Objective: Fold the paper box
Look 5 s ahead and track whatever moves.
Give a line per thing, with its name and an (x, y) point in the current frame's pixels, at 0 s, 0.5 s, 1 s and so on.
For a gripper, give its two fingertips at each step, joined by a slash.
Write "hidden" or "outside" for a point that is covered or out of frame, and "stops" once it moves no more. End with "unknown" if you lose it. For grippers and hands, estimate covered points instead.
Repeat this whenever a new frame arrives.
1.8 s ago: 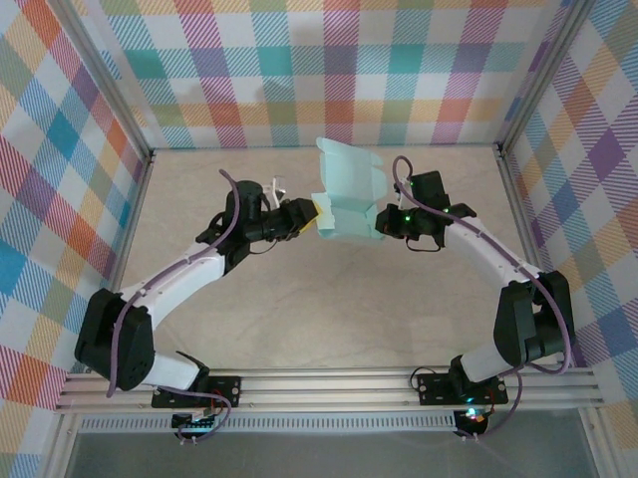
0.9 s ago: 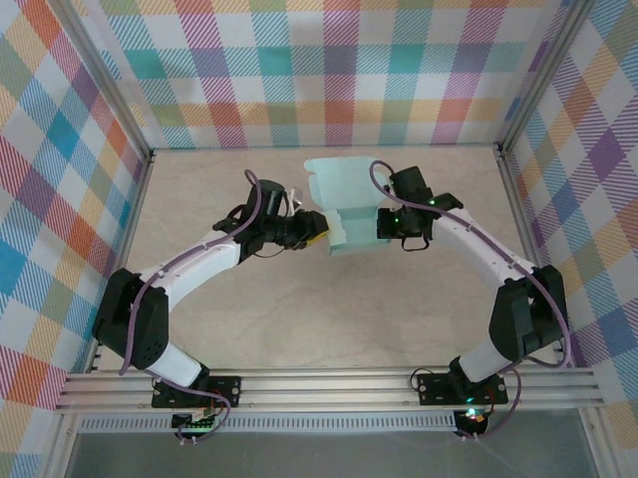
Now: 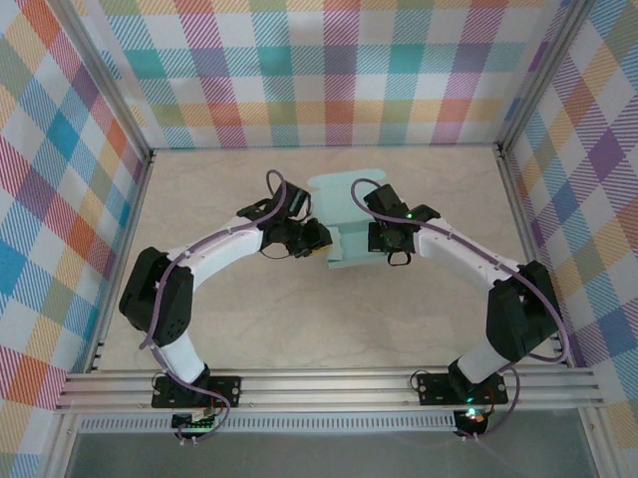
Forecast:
mint green paper box: (349, 217) (346, 226) (343, 235) (341, 238) (340, 238) (339, 237) (339, 236) (341, 233) (343, 231) (342, 229) (338, 226)
robot's left gripper: (325, 247)/(330, 244) (322, 258)/(327, 257) (316, 264)/(320, 264) (315, 269)/(321, 268) (317, 270)/(318, 270) (312, 275)/(314, 275) (301, 273)/(316, 273) (299, 252)/(328, 249) (284, 259)/(317, 253) stops
robot's right gripper: (383, 240)/(384, 240) (380, 250)/(380, 250) (373, 256)/(373, 256) (370, 259)/(371, 259) (371, 258)/(372, 259) (367, 260)/(367, 260) (367, 260)/(367, 260) (369, 258)/(369, 258) (365, 254)/(375, 255) (363, 254)/(370, 255) (368, 250)/(369, 250)

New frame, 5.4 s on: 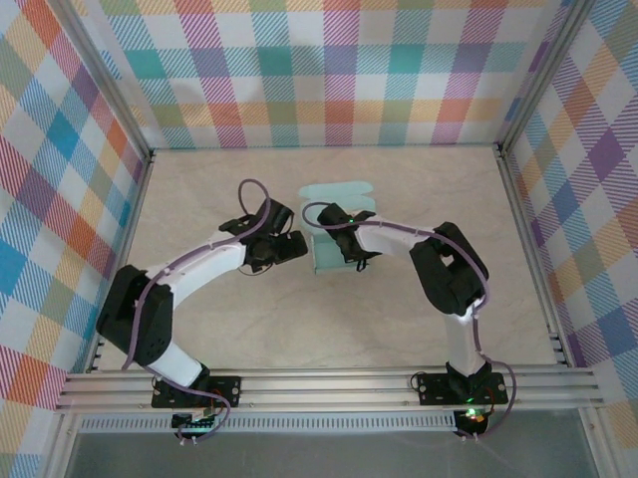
mint green paper box: (337, 225) (340, 225) (343, 226) (344, 226) (344, 226) (344, 226) (343, 230) (341, 233) (339, 235) stops
robot's left gripper: (267, 260)/(298, 248) (251, 261)/(281, 247) (251, 261)/(281, 246) (266, 230)/(297, 218) (302, 193)/(318, 189) (308, 202)/(315, 201) (313, 203)/(313, 203) (309, 207)/(309, 207) stops
robot's right gripper: (368, 250)/(369, 250) (368, 249)/(370, 249) (364, 250)/(380, 247) (365, 225)/(390, 223) (372, 211)/(395, 210) (377, 215)/(400, 214) (378, 218)/(401, 217) (380, 210)/(401, 207) (377, 211)/(393, 204) (372, 216)/(382, 210) (375, 224)/(379, 222)

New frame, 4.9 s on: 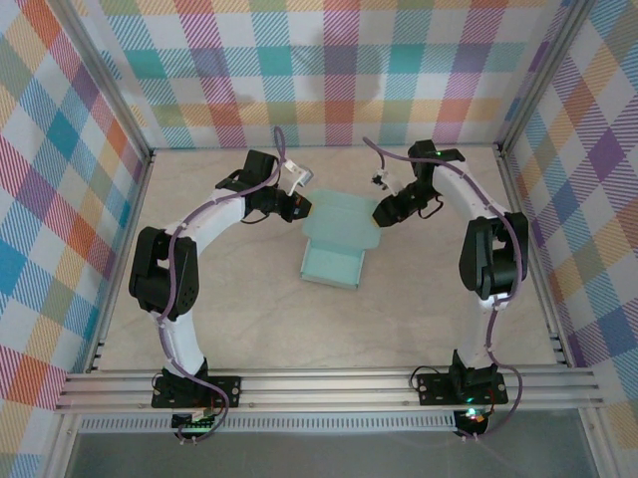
mint green paper box: (338, 238) (337, 238) (337, 237) (338, 238) (340, 240) (341, 242) (341, 243) (341, 243) (342, 237) (344, 231) (347, 228)
robot's left gripper: (313, 209)/(313, 209) (313, 209)/(313, 209) (310, 208)/(315, 211) (303, 205)/(313, 213) (308, 221)/(311, 225) (309, 222)/(311, 224) (308, 223)/(309, 225) (307, 226)/(307, 227) (307, 223)/(307, 223) (310, 212)/(310, 212) (319, 212)/(319, 212)

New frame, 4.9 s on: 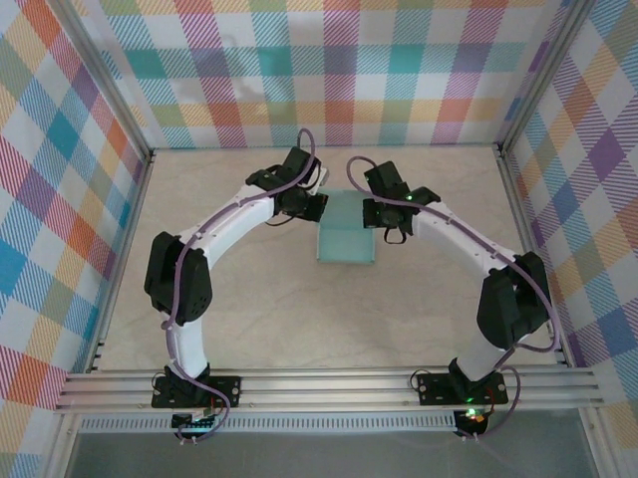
mint green paper box: (346, 227) (349, 234) (348, 237) (348, 240) stops
robot's left gripper: (318, 211)/(318, 211) (322, 221)/(322, 221) (323, 223)/(323, 223) (322, 225)/(322, 225) (321, 228)/(321, 228) (322, 236)/(322, 236) (318, 246)/(318, 246) (318, 246)/(318, 246) (309, 247)/(327, 251) (296, 270)/(331, 283) (286, 241)/(317, 238)
robot's right gripper: (377, 213)/(377, 213) (377, 220)/(377, 220) (377, 224)/(377, 224) (375, 228)/(375, 228) (375, 231)/(375, 231) (376, 241)/(377, 241) (373, 248)/(386, 249) (377, 235)/(402, 233) (360, 231)/(383, 232) (359, 234)/(382, 237) (358, 242)/(378, 243)

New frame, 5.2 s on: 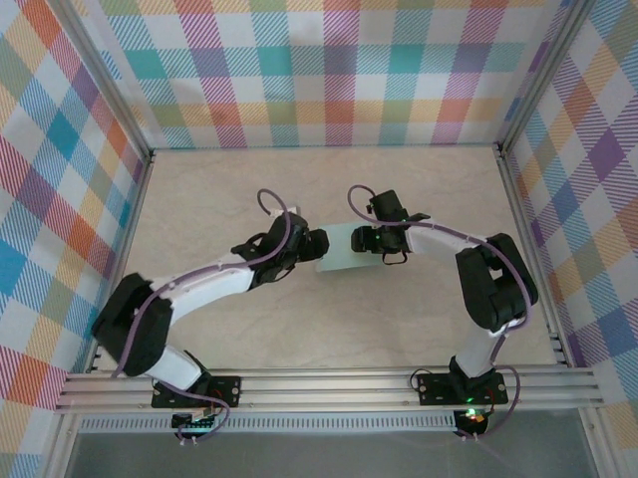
mint green paper box: (349, 246) (348, 246) (348, 246) (345, 243) (340, 239) (340, 239) (342, 235) (355, 219) stops
robot's left gripper: (296, 243)/(321, 238) (312, 248)/(327, 243) (310, 246)/(319, 241) (309, 247)/(315, 242) (305, 248)/(311, 244) (304, 249)/(311, 244) (295, 244)/(310, 237) (306, 225)/(335, 249) (321, 227)/(338, 253) (326, 224)/(337, 240) (329, 228)/(336, 238)
robot's right gripper: (358, 243)/(377, 244) (361, 231)/(380, 238) (362, 234)/(379, 242) (361, 231)/(378, 239) (354, 233)/(367, 242) (350, 231)/(357, 237) (353, 230)/(359, 237) (372, 215)/(376, 223) stops

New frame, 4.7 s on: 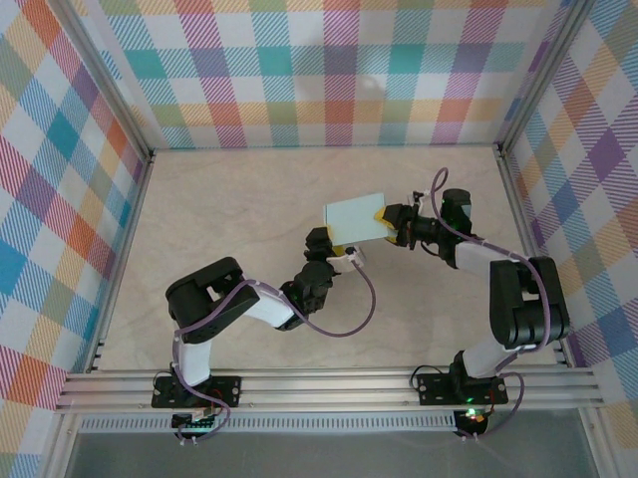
mint green paper box: (357, 220) (357, 222) (357, 224) (360, 235) (349, 261) (345, 278) stops
robot's left gripper: (328, 226)/(337, 239) (330, 229)/(335, 238) (330, 232)/(335, 241) (331, 241)/(337, 253) (318, 263)/(323, 275) (315, 275)/(318, 287) stops
robot's right gripper: (376, 217)/(378, 226) (376, 215)/(378, 225) (377, 213)/(381, 229) (398, 215)/(411, 226) (398, 238)/(417, 236) (377, 255)/(392, 245) (374, 263)/(381, 255) (376, 264)/(380, 259) (376, 262)/(376, 262) stops

